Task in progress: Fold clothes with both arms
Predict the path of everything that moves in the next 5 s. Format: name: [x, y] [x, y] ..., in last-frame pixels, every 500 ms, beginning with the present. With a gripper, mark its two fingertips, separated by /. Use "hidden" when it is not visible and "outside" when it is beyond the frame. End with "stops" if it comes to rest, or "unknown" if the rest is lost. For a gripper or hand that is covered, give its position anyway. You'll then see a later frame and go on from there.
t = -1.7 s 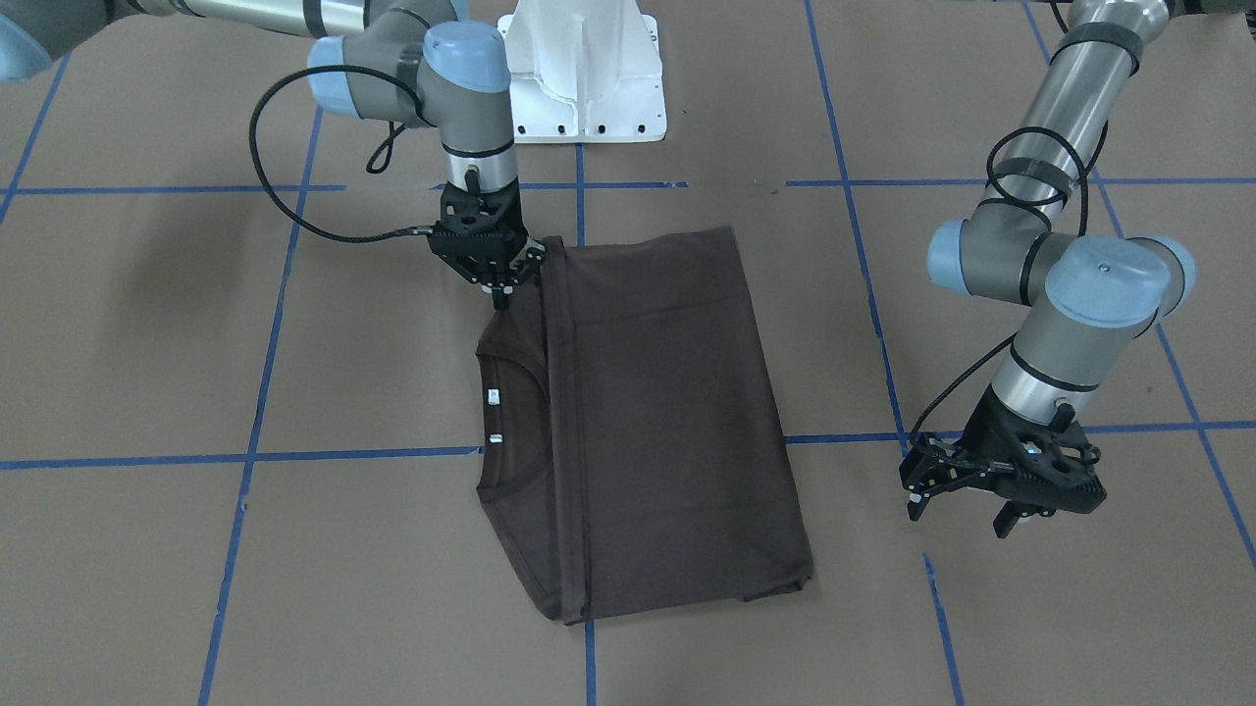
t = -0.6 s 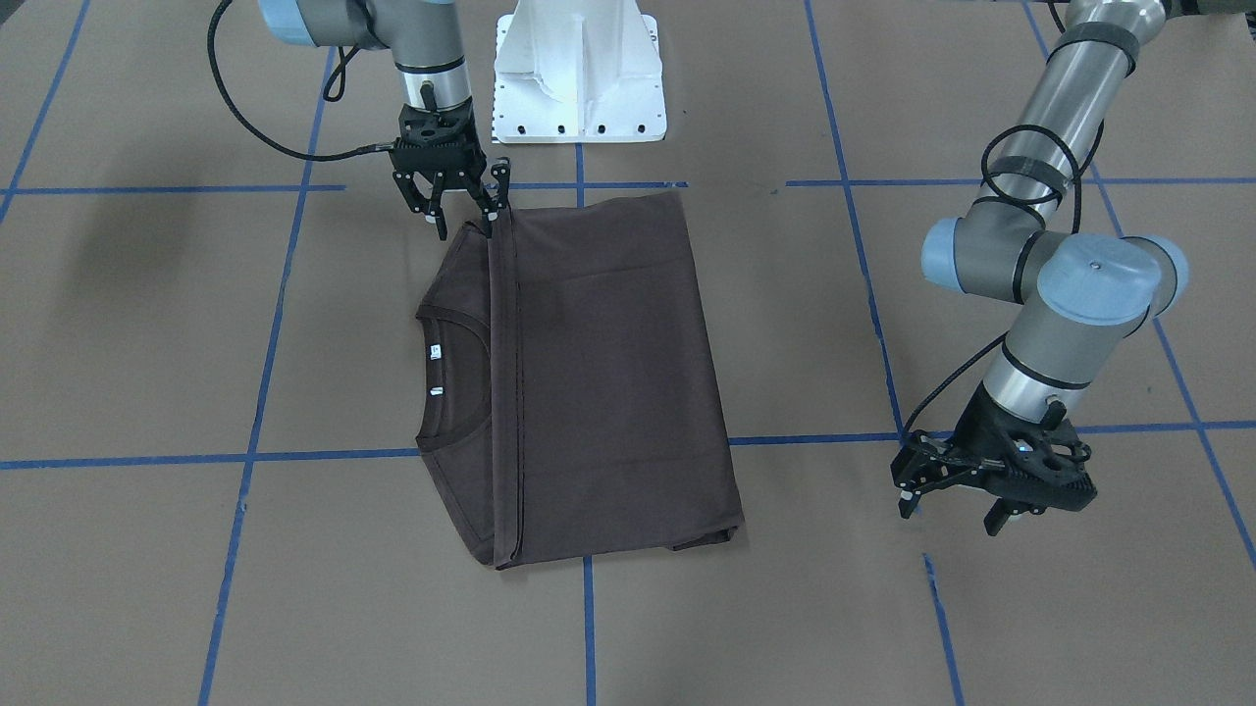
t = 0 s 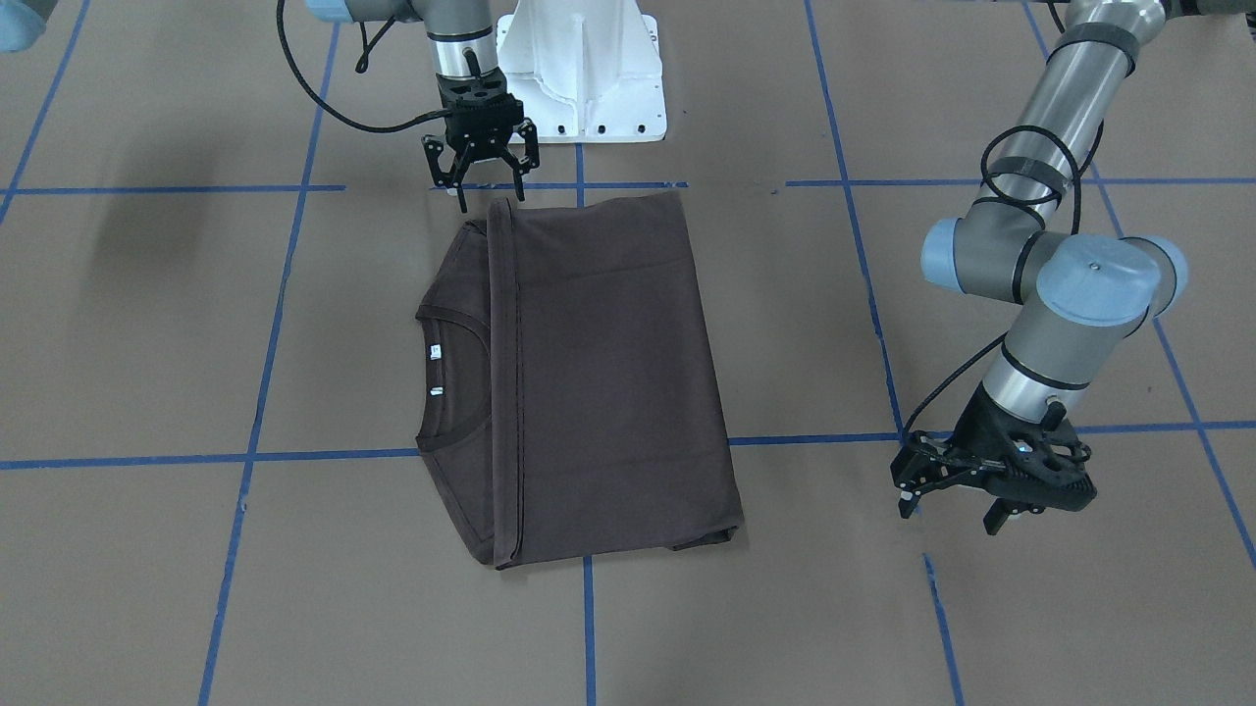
robot's left gripper: [985, 528]/[906, 512] [981, 526]/[902, 510] [978, 524]/[900, 508] [977, 524]/[899, 508] [975, 523]/[898, 507] [973, 522]/[896, 506] [973, 522]/[896, 506] [971, 522]/[894, 506] [960, 518]/[883, 501] [939, 508]/[865, 493] [934, 506]/[860, 490]
robot's right gripper: [521, 199]/[465, 210] [514, 202]/[482, 212] [515, 198]/[489, 207] [504, 202]/[503, 202] [502, 203]/[502, 203] [474, 210]/[474, 210] [464, 206]/[463, 206] [471, 199]/[458, 201] [495, 178]/[434, 189] [506, 227]/[440, 237] [494, 240]/[430, 246]

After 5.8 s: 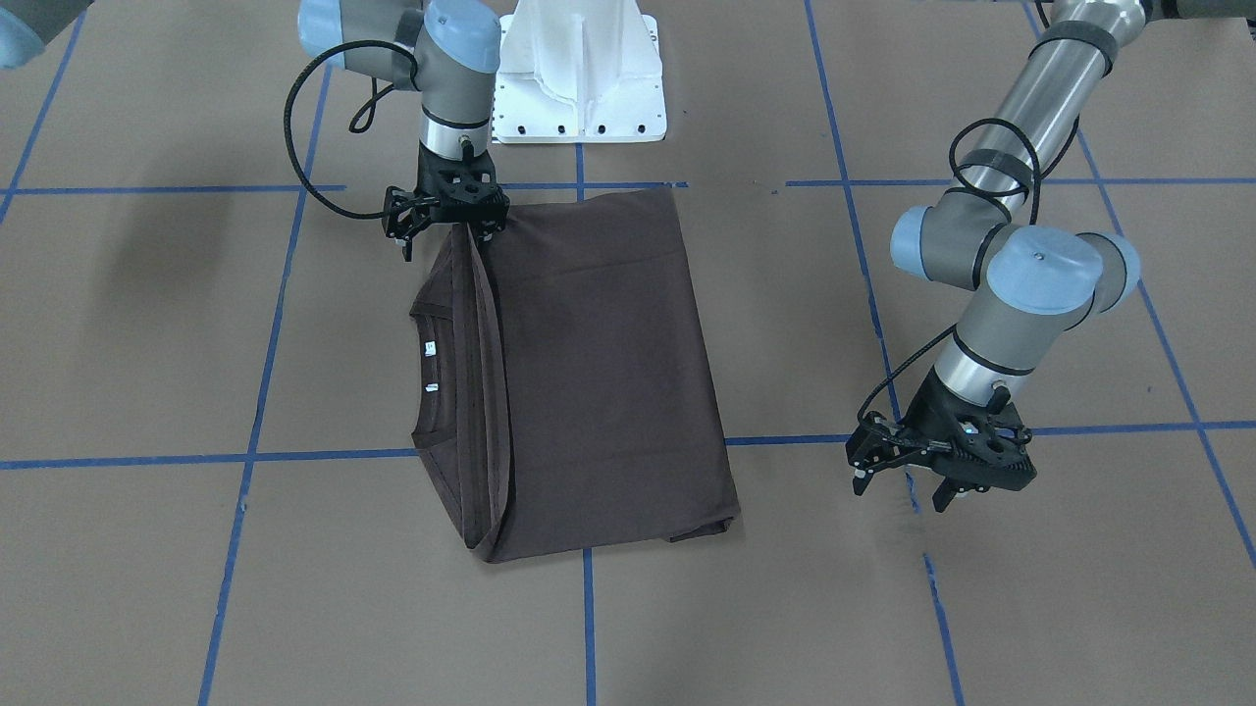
robot's left gripper: [933, 505]/[859, 489] [932, 505]/[858, 489] [867, 457]/[798, 442] [751, 298]/[694, 284] [679, 208]/[651, 208] [669, 199]/[648, 201] stops
robot's right gripper: [474, 253]/[410, 258] [427, 276]/[361, 280] [451, 246]/[382, 254] [465, 228]/[403, 238] stops

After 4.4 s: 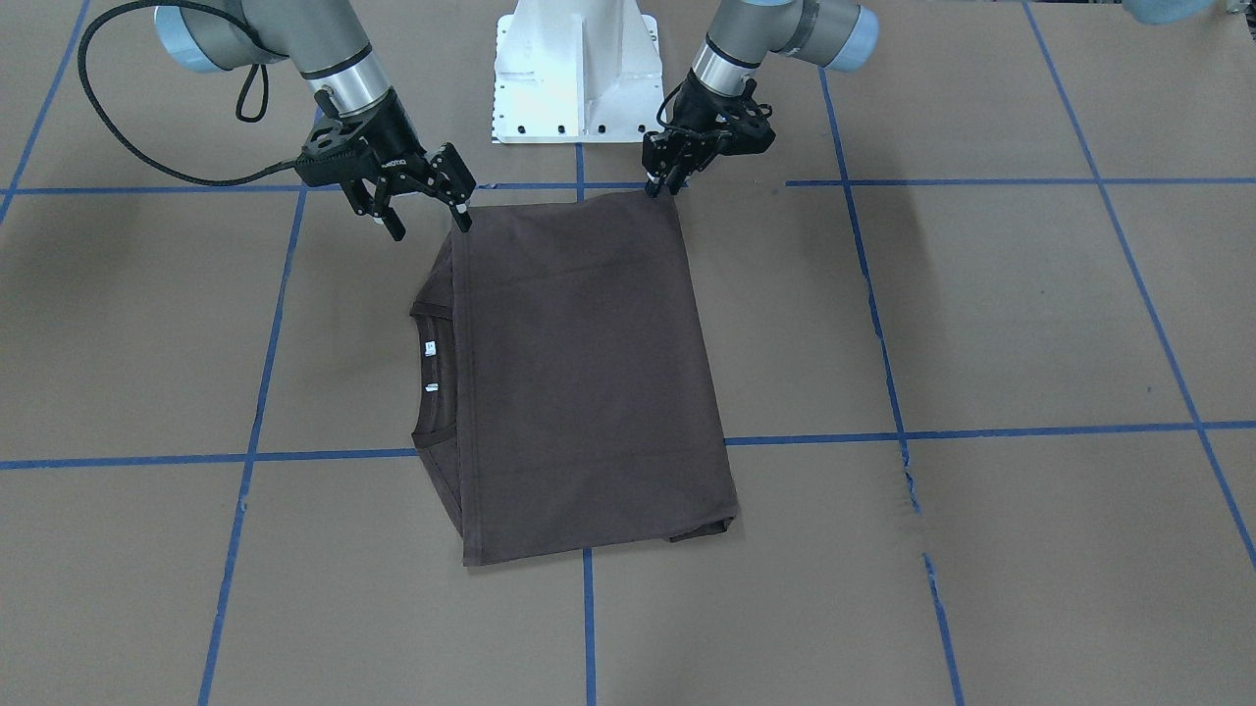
dark brown T-shirt: [577, 377] [577, 377] [577, 377] [577, 377] [577, 377] [577, 377] [577, 377] [577, 377] [577, 377] [578, 342] [579, 298]
robot's left gripper: [668, 195]/[649, 197] [668, 196]/[649, 198] [661, 197]/[655, 198] [659, 199]/[658, 199] [658, 201]/[657, 201] [656, 199]/[655, 199] [656, 199]/[655, 199] [656, 199]/[655, 199] [656, 199]/[655, 199] [653, 195]/[653, 195] [656, 127]/[655, 126]
robot's right gripper: [466, 230]/[405, 239] [466, 231]/[405, 239] [466, 231]/[405, 239] [475, 230]/[421, 233] [505, 211]/[466, 202] [499, 211]/[462, 199] [489, 227]/[454, 215] [487, 230]/[452, 218] [477, 229]/[466, 224] [482, 228]/[480, 227] [486, 178]/[483, 177]

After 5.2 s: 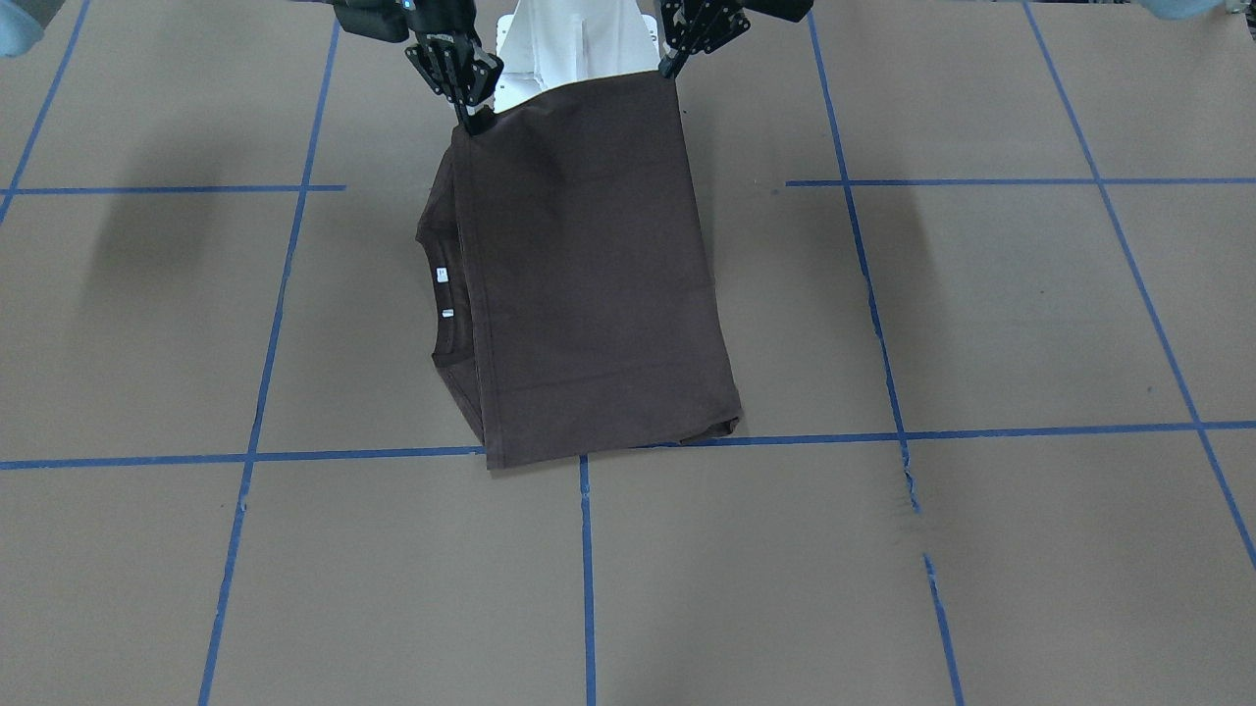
dark brown T-shirt: [579, 278] [584, 299] [589, 319] [593, 337] [593, 346] [590, 355] stops
robot's left gripper: [665, 81]/[663, 81] [669, 102]/[668, 102] [686, 175]/[684, 175] [709, 273]/[707, 273] [734, 352]/[732, 352] [735, 385]/[734, 385] [742, 404]/[719, 405] [777, 394]/[710, 390] stops
robot's right gripper: [476, 136]/[474, 135] [483, 152]/[481, 151] [507, 221]/[504, 219] [521, 311]/[518, 310] [514, 349]/[512, 348] [508, 358]/[506, 357] [511, 367]/[495, 361] [572, 351]/[507, 334] [567, 355]/[499, 345] [512, 416]/[441, 404] [451, 473]/[377, 456]

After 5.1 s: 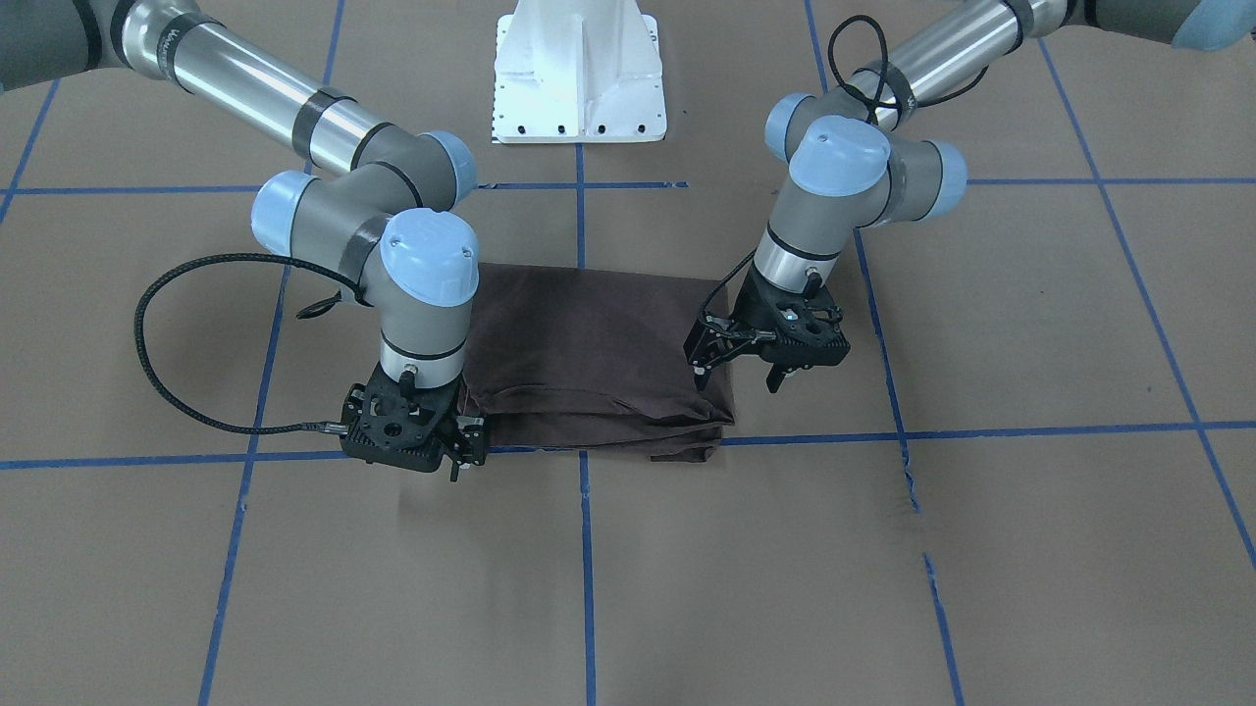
robot's left gripper: [767, 390]/[701, 388] [738, 400]/[672, 400] [744, 411]/[679, 412] [783, 448]/[716, 453] [824, 475]/[754, 480] [812, 435]/[739, 431] [902, 330]/[821, 318] [1170, 285]/[1073, 267] outside outside outside
robot's right gripper: [452, 475]/[377, 459] [467, 468]/[388, 454] [467, 467]/[388, 453] [467, 467]/[388, 454] [470, 466]/[391, 454] [467, 431]/[387, 425] [302, 371]/[209, 376] [19, 317]/outside outside outside outside

